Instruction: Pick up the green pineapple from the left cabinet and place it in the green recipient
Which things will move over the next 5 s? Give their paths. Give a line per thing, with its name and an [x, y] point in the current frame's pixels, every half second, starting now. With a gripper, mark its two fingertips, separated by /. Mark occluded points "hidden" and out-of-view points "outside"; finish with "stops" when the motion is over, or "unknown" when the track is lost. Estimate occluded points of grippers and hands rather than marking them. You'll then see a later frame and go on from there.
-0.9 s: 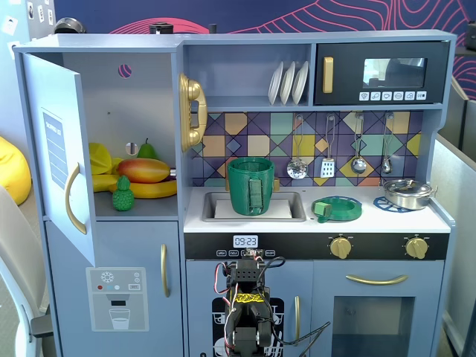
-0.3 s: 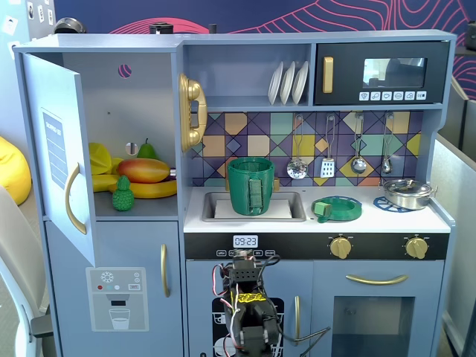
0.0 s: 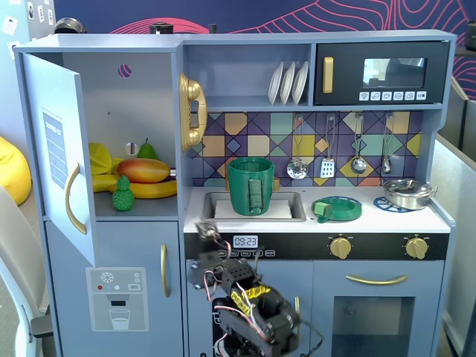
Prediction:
gripper: [202, 275]/[201, 275] [166, 220]/[143, 227] [156, 200]/[126, 209] [147, 188]/[113, 199] [138, 182]/[105, 193] [129, 183]/[99, 194] [126, 184]/[119, 187] [151, 187]/[145, 193] [229, 176]/[221, 180] [259, 138]/[251, 139] [263, 137]/[241, 138]

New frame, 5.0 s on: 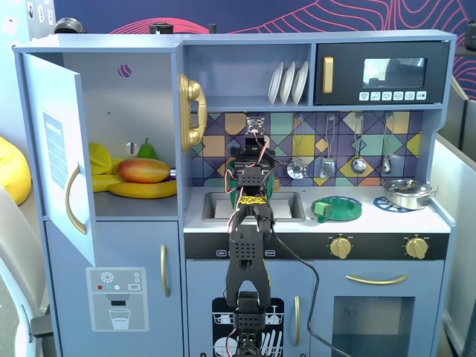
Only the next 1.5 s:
gripper: [263, 137]/[241, 138] [259, 144]/[222, 143] [255, 212]/[219, 212] [258, 299]/[236, 297]

